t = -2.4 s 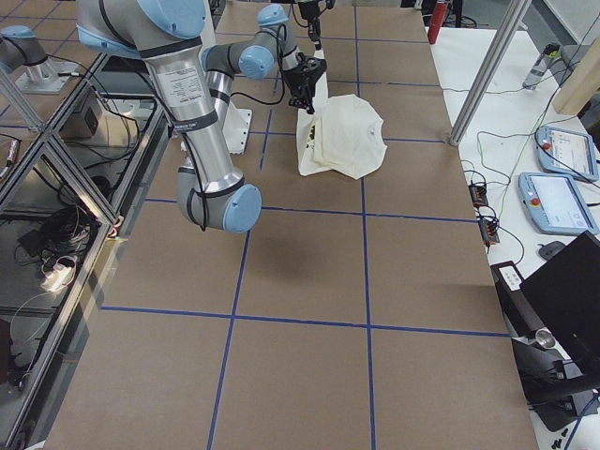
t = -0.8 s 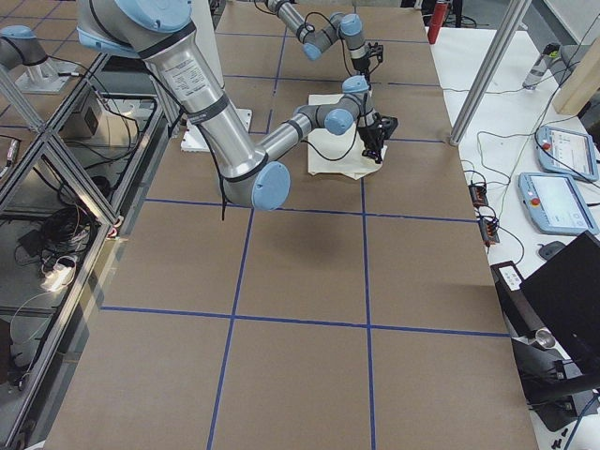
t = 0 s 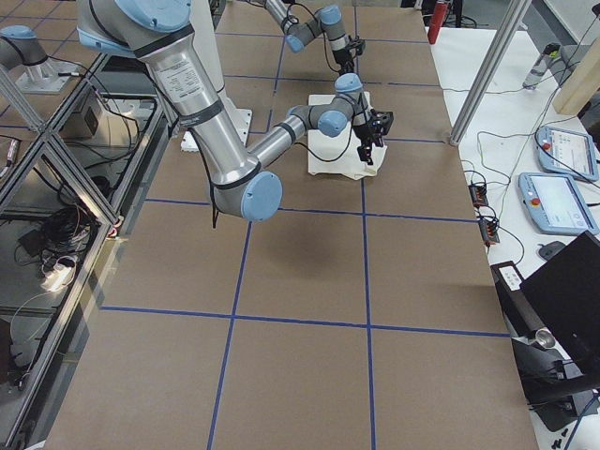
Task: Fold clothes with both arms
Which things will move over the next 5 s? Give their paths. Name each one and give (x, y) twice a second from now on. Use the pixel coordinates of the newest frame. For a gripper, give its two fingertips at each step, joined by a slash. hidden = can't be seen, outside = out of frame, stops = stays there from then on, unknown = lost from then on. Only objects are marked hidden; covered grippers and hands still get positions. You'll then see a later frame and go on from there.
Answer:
cream shirt: (345, 137) (345, 137) (345, 137) (346, 134) (348, 130) (350, 127) (366, 122) (379, 119) stops
robot's left gripper: (351, 82)/(347, 90) (324, 90)/(322, 96) (313, 99)/(312, 102) (311, 99)/(310, 102) (312, 99)/(312, 99) (345, 85)/(345, 86) (393, 86)/(393, 86) (407, 85)/(407, 87) (403, 78)/(400, 89) stops
robot's right gripper: (378, 148)/(371, 165) (378, 147)/(371, 164) (377, 146)/(370, 164) (377, 147)/(370, 164) (377, 147)/(370, 164) (377, 147)/(371, 164) (378, 145)/(370, 162) (376, 143)/(369, 160) (373, 135)/(364, 151) (371, 139)/(364, 150) (368, 141)/(361, 151)

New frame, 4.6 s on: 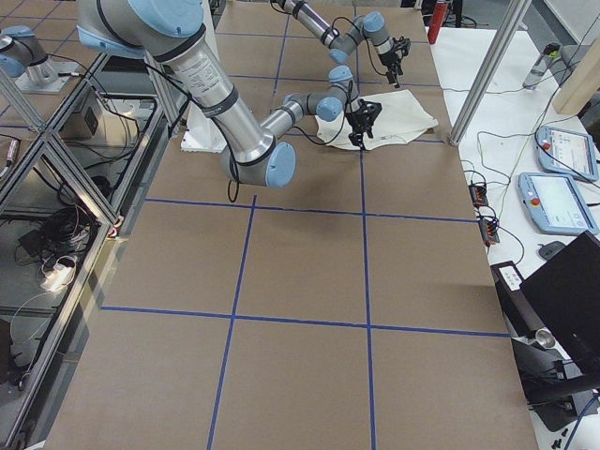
cream shirt: (380, 121) (380, 121) (380, 121) (378, 122) (377, 124) (370, 129) (362, 134) (357, 138) stops
robot's right gripper: (371, 139)/(364, 150) (367, 141)/(361, 151) (365, 144)/(359, 153) (363, 148)/(361, 150) (358, 147)/(358, 147) (339, 156)/(338, 157) (334, 155)/(333, 156) (314, 138)/(311, 151) (297, 141)/(300, 151) (300, 145)/(302, 149) (301, 145)/(302, 147)

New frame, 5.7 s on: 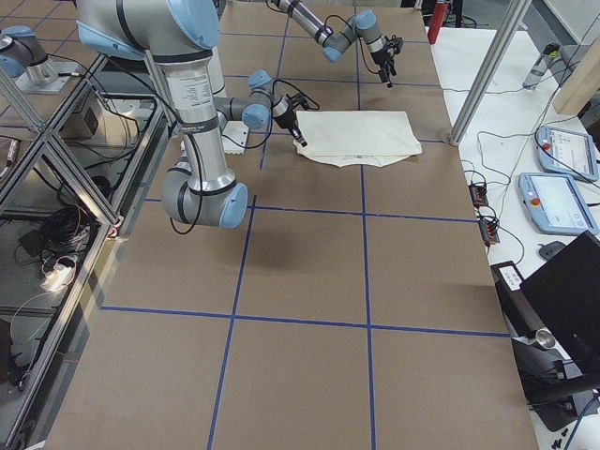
robot's left gripper: (394, 77)/(390, 88) (394, 78)/(390, 89) (393, 79)/(389, 90) (378, 87)/(376, 96) (337, 99)/(338, 102) (307, 109)/(311, 110) (303, 113)/(307, 114) (303, 114)/(306, 115) (298, 117)/(301, 118) stops
robot's right gripper: (305, 146)/(305, 146) (302, 159)/(302, 159) (298, 154)/(297, 160) (303, 127)/(299, 146) (317, 125)/(309, 145) (322, 127)/(314, 147) stops

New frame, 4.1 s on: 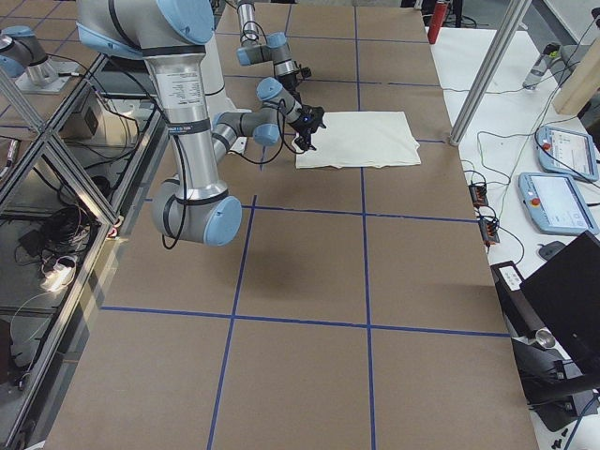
cream shirt: (355, 140) (355, 140) (355, 140) (355, 140) (355, 140) (355, 140) (355, 140) (357, 140) (354, 138) (349, 136) (322, 134)
robot's left gripper: (297, 117)/(300, 118) (298, 118)/(301, 118) (300, 117)/(300, 118) (300, 117)/(300, 117) (300, 117)/(300, 117) (299, 117)/(299, 117) (299, 118)/(299, 118) (299, 117)/(299, 117) (299, 117)/(299, 118) (295, 108)/(295, 108) (282, 75)/(282, 75)
robot's right gripper: (324, 129)/(315, 150) (325, 130)/(316, 150) (325, 132)/(316, 151) (323, 136)/(312, 151) (313, 143)/(302, 157) (311, 148)/(299, 162) (311, 147)/(299, 161) (315, 144)/(304, 157) (314, 148)/(311, 151) (309, 141)/(309, 142) (279, 114)/(278, 114)

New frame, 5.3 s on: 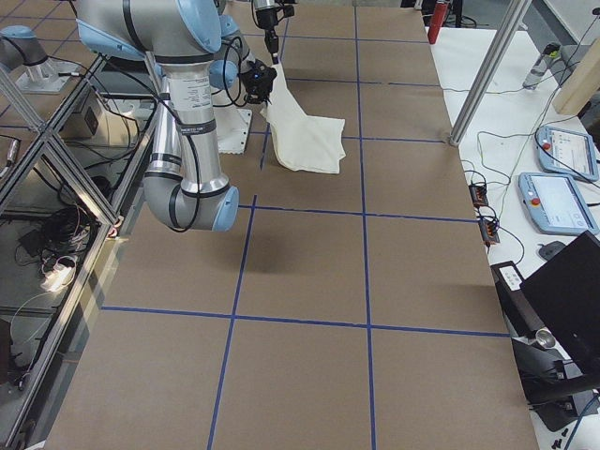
cream shirt: (301, 134) (303, 137) (305, 140) (307, 142) stops
robot's left gripper: (276, 66)/(277, 66) (283, 78)/(283, 79) (296, 88)/(297, 88) (311, 97)/(311, 97) (321, 104)/(321, 105) (324, 110)/(324, 110) (325, 114)/(325, 115) (325, 114)/(325, 115) (324, 97)/(323, 104) stops
robot's right gripper: (269, 106)/(269, 107) (282, 113)/(282, 114) (301, 123)/(300, 123) (310, 137)/(309, 138) (311, 145)/(311, 145) (316, 149)/(316, 150) (321, 150)/(320, 151) (327, 147)/(322, 154) (324, 132)/(316, 147) (308, 131)/(303, 147) (313, 141)/(310, 155)

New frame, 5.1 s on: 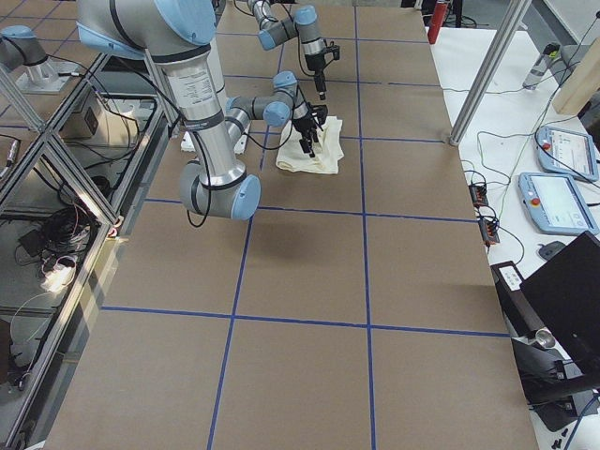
robot's left gripper: (324, 93)/(323, 101) (324, 93)/(323, 100) (323, 93)/(322, 101) (322, 94)/(322, 101) (322, 94)/(321, 101) (322, 94)/(321, 101) (321, 89)/(319, 97) (320, 87)/(318, 94) (320, 87)/(318, 94) (317, 91)/(315, 98) (311, 110)/(311, 113)
robot's right gripper: (317, 143)/(314, 157) (342, 152)/(337, 165) (356, 146)/(350, 160) (337, 134)/(332, 149) (335, 136)/(329, 148) (335, 140)/(331, 146) (334, 143)/(333, 144) (335, 146)/(335, 146) (342, 156)/(342, 156) (354, 144)/(350, 153) (358, 127)/(352, 143)

